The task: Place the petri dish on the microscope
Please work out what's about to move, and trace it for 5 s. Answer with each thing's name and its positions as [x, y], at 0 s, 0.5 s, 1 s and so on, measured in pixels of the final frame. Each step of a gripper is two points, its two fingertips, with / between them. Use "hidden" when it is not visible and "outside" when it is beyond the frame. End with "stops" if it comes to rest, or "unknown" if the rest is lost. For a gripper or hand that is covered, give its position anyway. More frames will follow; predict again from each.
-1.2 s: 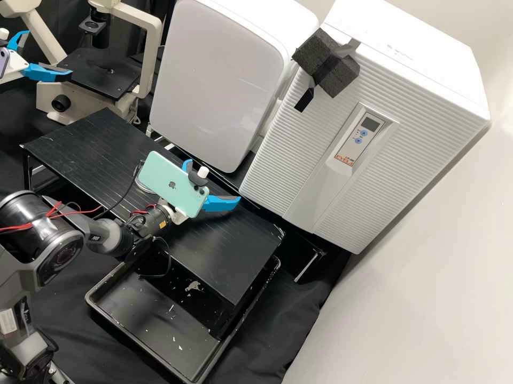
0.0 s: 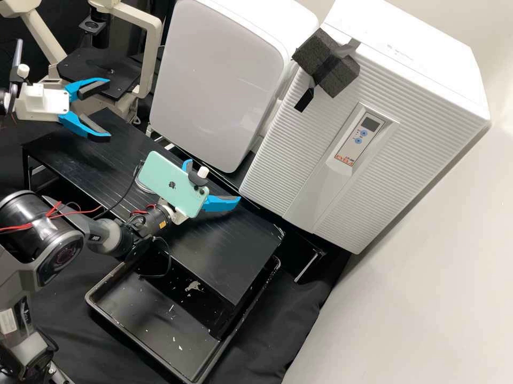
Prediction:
left gripper: [110, 81]/[111, 136] [141, 115]/[132, 158] [143, 143]/[129, 189] [150, 145]/[139, 191] [154, 148]/[143, 194] [157, 151]/[147, 196] [161, 154]/[153, 201] [162, 156]/[156, 202] [162, 156]/[156, 202] [162, 156]/[157, 202] [163, 158]/[158, 198]

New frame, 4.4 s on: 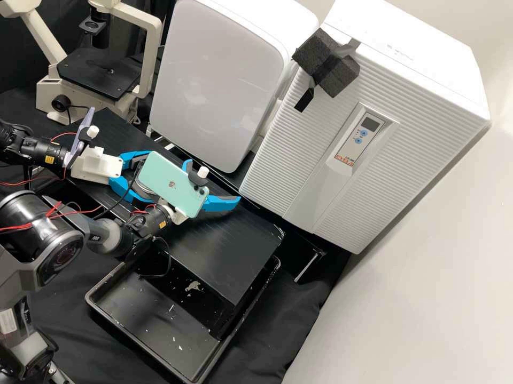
clear petri dish: [154, 179] [154, 179] [154, 178] [154, 178] [144, 166] [125, 143] [112, 115] [100, 87] [95, 73] [97, 66] [98, 64]
left gripper: [162, 156]/[156, 202] [163, 157]/[158, 199] [164, 159]/[160, 196] [164, 159]/[160, 194] [155, 149]/[152, 184] [128, 124]/[138, 158] [111, 96]/[128, 128] [94, 69]/[118, 97] [86, 56]/[114, 82] [87, 50]/[117, 74] [83, 48]/[116, 73]

